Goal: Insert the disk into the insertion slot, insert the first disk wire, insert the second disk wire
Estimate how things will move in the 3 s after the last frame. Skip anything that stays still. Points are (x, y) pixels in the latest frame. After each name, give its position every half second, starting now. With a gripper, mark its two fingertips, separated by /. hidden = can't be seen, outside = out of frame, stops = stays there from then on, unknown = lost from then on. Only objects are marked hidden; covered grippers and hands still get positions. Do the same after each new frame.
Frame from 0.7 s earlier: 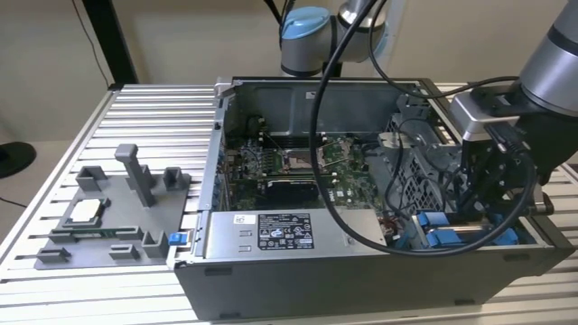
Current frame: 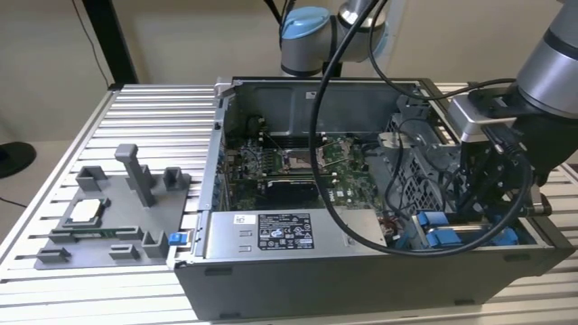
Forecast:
gripper: (465, 211)/(465, 211) (465, 212)/(465, 212) (454, 181)/(486, 236) (459, 173)/(493, 228) (467, 161)/(504, 217) (475, 149)/(515, 205) (476, 147)/(517, 203)

